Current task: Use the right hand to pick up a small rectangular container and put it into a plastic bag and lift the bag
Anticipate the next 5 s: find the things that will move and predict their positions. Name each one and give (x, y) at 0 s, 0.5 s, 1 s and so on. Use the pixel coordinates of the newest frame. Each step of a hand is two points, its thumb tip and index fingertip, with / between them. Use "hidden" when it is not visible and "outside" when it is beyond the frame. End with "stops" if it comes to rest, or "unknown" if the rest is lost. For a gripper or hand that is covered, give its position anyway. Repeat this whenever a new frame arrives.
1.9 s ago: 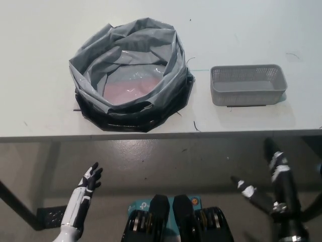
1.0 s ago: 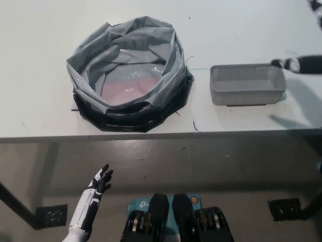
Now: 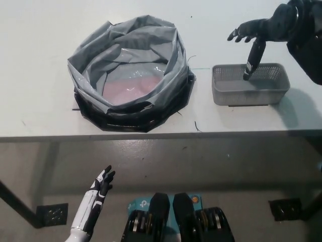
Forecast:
gray rectangular perforated container: (249, 85) (249, 85) (249, 85) (250, 84) (251, 84) (250, 85) (253, 78) (255, 72) (235, 32) (218, 5) (150, 21)
left robot hand: (112, 186)/(110, 166) (112, 185)/(112, 166) (112, 186)/(113, 167) (112, 184)/(113, 165) (112, 184)/(113, 165) (113, 180)/(114, 162) (112, 178)/(113, 159) (113, 176)/(113, 158) (112, 176)/(113, 157) (112, 178)/(113, 159) (113, 184)/(114, 166)
right robot hand: (246, 79)/(227, 40) (249, 86)/(230, 49) (246, 92)/(229, 55) (249, 97)/(233, 64) (249, 97)/(232, 65) (248, 112)/(226, 74) (240, 99)/(232, 64) (232, 78)/(237, 47) (227, 16)/(225, 9) outside (107, 2)/(108, 0)

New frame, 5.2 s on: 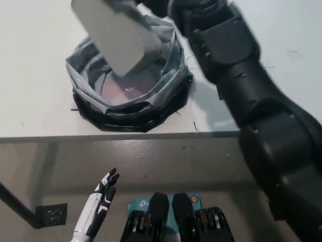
gray rectangular perforated container: (117, 31) (122, 65) (115, 63) (109, 65) stops
left robot hand: (114, 187)/(115, 168) (117, 186)/(118, 167) (119, 182)/(121, 163) (121, 183)/(122, 162) (123, 183)/(123, 161) (125, 183)/(124, 159) (132, 184)/(125, 158) (136, 185)/(126, 159) (137, 181)/(127, 155) (138, 180)/(128, 154) (138, 177)/(129, 151)
right robot hand: (107, 2)/(108, 0) (94, 43)/(92, 28) (97, 44)/(98, 7) (113, 52)/(116, 3) (140, 43)/(148, 0) (171, 33)/(182, 0) (155, 50)/(165, 1) (156, 53)/(166, 4) (167, 67)/(177, 22) (170, 73)/(183, 36) (176, 61)/(184, 40)

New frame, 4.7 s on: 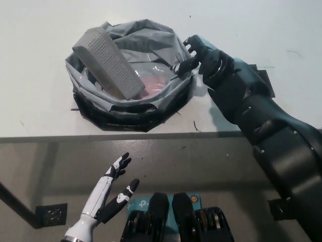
gray rectangular perforated container: (108, 65) (110, 63) (109, 63) (106, 58) (98, 21) hidden hidden (103, 58) (106, 51) (101, 50) (99, 50)
black and gray plastic bag: (131, 76) (132, 73) (131, 71) (127, 62) (115, 20) (93, 0) (101, 1) (126, 66) (126, 63) (125, 57) (125, 55)
left robot hand: (138, 179)/(128, 153) (139, 176)/(129, 149) (139, 175)/(129, 148) (139, 174)/(130, 147) (138, 173)/(130, 147) (142, 173)/(131, 145) (143, 172)/(132, 144) (143, 171)/(132, 143) (144, 171)/(133, 143) (145, 172)/(135, 143) (145, 169)/(136, 141)
right robot hand: (171, 69)/(184, 43) (179, 55)/(184, 37) (177, 46)/(184, 37) (174, 31)/(182, 31) outside outside outside (155, 38)/(161, 39) (155, 69)/(171, 66) (148, 20)/(169, 19) outside

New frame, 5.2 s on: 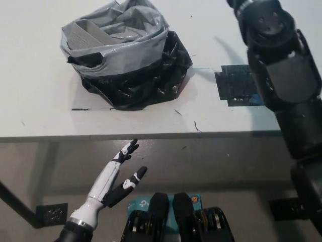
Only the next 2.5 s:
left robot hand: (146, 167)/(136, 140) (146, 148)/(140, 121) (145, 135)/(142, 111) (145, 141)/(140, 117) (144, 168)/(135, 142) (144, 176)/(134, 149)
right robot hand: outside (221, 28)/(254, 0) (232, 110)/(261, 44) (230, 156)/(264, 96) (231, 197)/(254, 151) (229, 205)/(251, 161)

